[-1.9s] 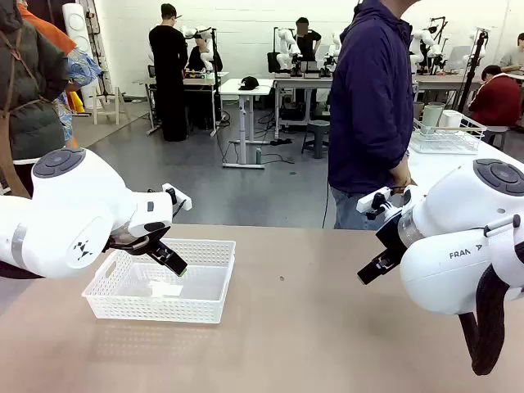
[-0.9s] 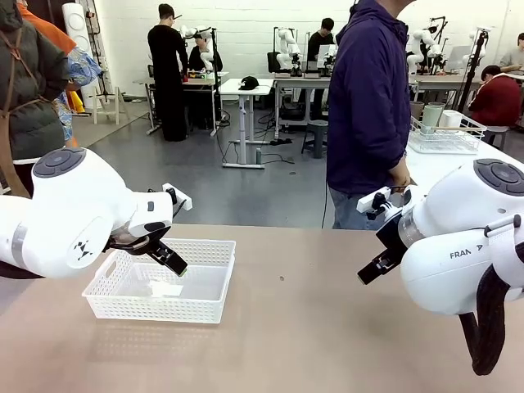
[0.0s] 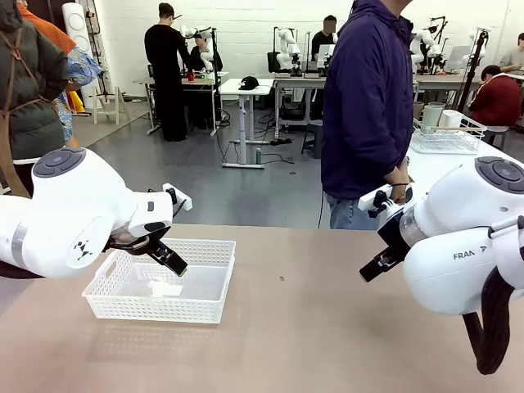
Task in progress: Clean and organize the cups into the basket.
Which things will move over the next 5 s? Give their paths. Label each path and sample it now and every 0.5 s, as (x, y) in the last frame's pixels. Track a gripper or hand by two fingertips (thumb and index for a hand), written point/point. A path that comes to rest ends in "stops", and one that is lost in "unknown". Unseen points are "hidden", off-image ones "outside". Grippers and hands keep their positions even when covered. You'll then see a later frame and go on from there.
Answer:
green cup: (431, 119) (431, 119) (431, 119) (431, 119) (431, 119) hidden hidden (435, 111) (442, 97) hidden hidden
blue cloth: hidden hidden hidden hidden hidden (486, 175) (476, 160) (467, 136) (466, 116) (458, 112) (463, 118)
hand on the left: outside outside outside outside outside outside outside (436, 102)/(444, 101) (437, 90)/(445, 90) (431, 97)/(439, 98) (433, 97)/(442, 98)
hand on the right: (411, 184)/(402, 200) (419, 54)/(427, 57) outside (388, 214)/(383, 228) outside (491, 154)/(503, 152) (488, 132)/(495, 136) (473, 103)/(478, 111) (450, 92)/(460, 100) (447, 108)/(456, 115) (453, 111)/(463, 115)
robot's left gripper: (181, 272)/(156, 253) (166, 249)/(141, 228) (151, 230)/(126, 206) (152, 235)/(127, 211) (153, 233)/(128, 211) (128, 185)/(117, 197) (90, 174)/(90, 207) (62, 167)/(66, 203) (31, 172)/(35, 208) (14, 175)/(15, 210) (17, 177)/(18, 211)
robot's right gripper: (394, 256)/(366, 274) (409, 221)/(375, 243) (405, 233)/(368, 264) (406, 234)/(369, 264) (400, 236)/(362, 260) (439, 209)/(413, 189) (498, 239)/(494, 201) outside outside outside outside

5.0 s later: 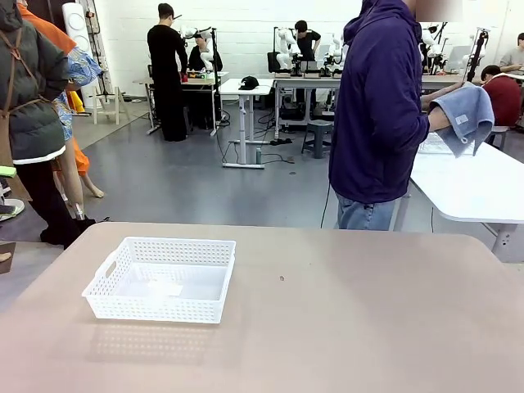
green cup: hidden hidden hidden hidden hidden (461, 172) (433, 242) (417, 283) stops
blue cloth: (463, 118) (463, 120) (457, 105) (452, 117) (448, 129) (443, 139) (439, 137) (433, 135) stops
hand on the left: (433, 97)/(442, 98) (436, 98)/(445, 100) outside outside outside (444, 113)/(455, 120) (441, 112)/(450, 116) (435, 108)/(443, 111) (427, 102)/(437, 105) stops
hand on the right: (453, 111)/(463, 115) (458, 95)/(468, 102) (445, 100)/(450, 107) (455, 114)/(466, 122) (466, 128)/(482, 137) (471, 149)/(492, 158) (453, 198)/(477, 205) (442, 184)/(460, 193) (441, 99)/(445, 113) (442, 102)/(446, 114) (443, 105)/(447, 114)
robot's left gripper: (17, 177)/(18, 211) (17, 177)/(18, 211) (17, 177)/(18, 211) (17, 177)/(18, 211) (17, 177)/(18, 211) (17, 177)/(18, 211) (17, 177)/(18, 211) (17, 177)/(18, 211) (40, 183)/(28, 207) (85, 208)/(59, 208) (105, 230)/(74, 226)
robot's right gripper: outside outside outside outside outside outside outside outside outside outside (514, 300)/outside

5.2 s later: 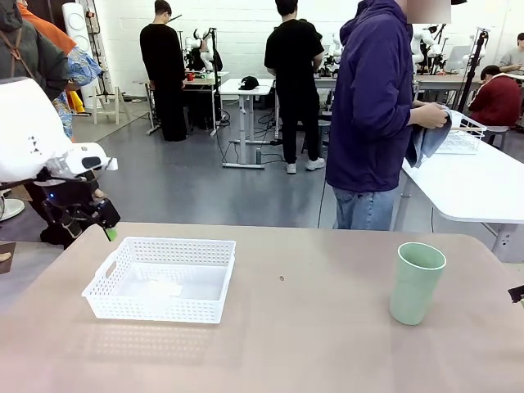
blue cloth: (430, 136) (435, 139) (435, 139) (436, 138) (439, 136) (443, 135) (447, 133) (454, 128) (450, 118) (447, 113) (447, 115)
hand on the left: (428, 105)/(438, 108) (433, 107)/(442, 111) (434, 106)/(443, 110) (435, 103)/(445, 106) (437, 100)/(447, 100) (440, 97)/(447, 92) (442, 95)/(448, 84) (438, 94)/(446, 87) (431, 94)/(440, 91) (428, 94)/(437, 90) (427, 93)/(436, 90)
hand on the right: (443, 106)/(448, 115) (447, 111)/(455, 120) (448, 109)/(456, 120) (448, 105)/(454, 115) (449, 101)/(453, 111) (450, 99)/(455, 108) (451, 97)/(457, 106) (449, 95)/(458, 103) (441, 94)/(450, 102) (437, 92)/(447, 101) (442, 97)/(454, 105)
robot's left gripper: (112, 238)/(80, 235) (114, 253)/(81, 251) (115, 254)/(81, 252) (119, 260)/(86, 257) (125, 267)/(91, 265) (124, 268)/(90, 266) (125, 268)/(90, 266) (125, 268)/(90, 266) (118, 281)/(84, 277) (114, 289)/(79, 285) (113, 291)/(78, 286)
robot's right gripper: (514, 299)/outside (514, 298)/outside (508, 298)/(522, 311) (476, 304)/(499, 327) (457, 307)/(479, 330) (455, 284)/(465, 309) (450, 281)/(459, 306) (451, 281)/(460, 306) (444, 280)/(454, 312) (430, 282)/(440, 311) (412, 282)/(423, 311)

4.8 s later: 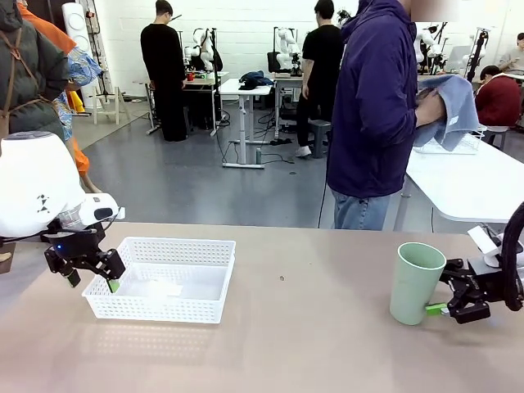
white plastic basket: (162, 280) (162, 280) (162, 280) (162, 280) (162, 280) (162, 280) (164, 282) (171, 283) (195, 281) (229, 277) (261, 277)
green cup: (417, 283) (417, 283) (413, 283) (412, 285) (411, 286) (411, 286) (411, 286) (415, 275) (431, 237) (443, 216) (443, 217)
hand on the right: (437, 90)/(449, 100) (450, 106)/(462, 112) stops
robot's left gripper: (114, 290)/(79, 285) (113, 293)/(78, 289) (113, 292)/(78, 288) (110, 298)/(85, 295) (109, 299)/(88, 297) (106, 299)/(95, 298) (103, 298)/(101, 298) (106, 298)/(104, 298) (134, 297)/(132, 297) (170, 293)/(169, 293) (201, 293)/(200, 293)
robot's right gripper: (418, 282)/(428, 311) (405, 281)/(417, 309) (396, 284)/(409, 311) (392, 287)/(403, 309) (391, 290)/(400, 307) (391, 290)/(399, 306) (392, 293)/(398, 304) (392, 283)/(404, 308) (409, 238)/(420, 263) (424, 213)/(432, 237) (419, 222)/(428, 246)

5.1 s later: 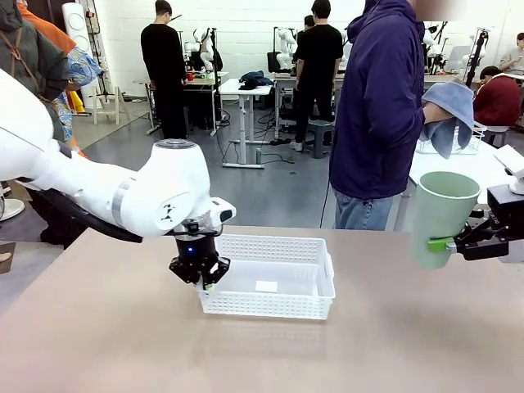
green cup: (442, 218) (442, 218) (440, 217) (431, 214) (363, 212) (310, 223) (302, 236) (302, 238) (300, 250) (298, 264) (297, 269)
blue cloth: (448, 117) (449, 118) (450, 118) (450, 119) hidden (464, 129) (452, 118) (452, 115) hidden hidden hidden
robot's right gripper: (419, 221)/(429, 246) (419, 221)/(429, 246) (419, 221)/(429, 246) (412, 218)/(423, 245) (353, 190)/(363, 216) (309, 230)/(317, 251) (305, 240)/(311, 260) (304, 241)/(311, 260) (303, 254)/(308, 274) (302, 265)/(303, 285) (302, 274)/(302, 293)

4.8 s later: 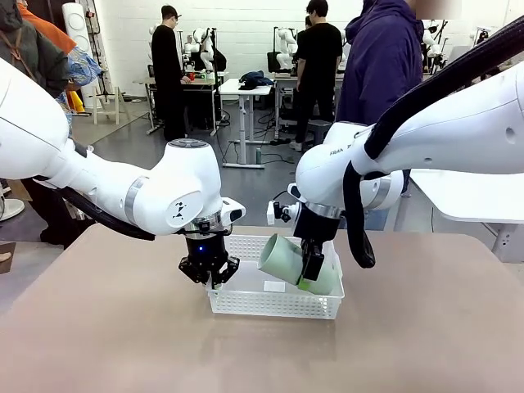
green cup: (297, 265) (296, 274) (295, 281) stops
brown cup: hidden hidden hidden hidden hidden (432, 97) (431, 111) (429, 114) (455, 159) (444, 230) (431, 276)
hand on the right: outside outside outside outside outside (445, 88)/(459, 102) (448, 89)/(455, 97) (452, 91)/(464, 93) (462, 144)/(481, 146) (451, 203)/(453, 218) (443, 200)/(437, 219)
robot's right gripper: (301, 268)/(301, 287) (301, 276)/(302, 297) (301, 275)/(303, 296) (305, 258)/(309, 280) (381, 207)/(385, 235) (467, 220)/(479, 253) (492, 235)/(508, 266) (494, 241)/(509, 267) stops

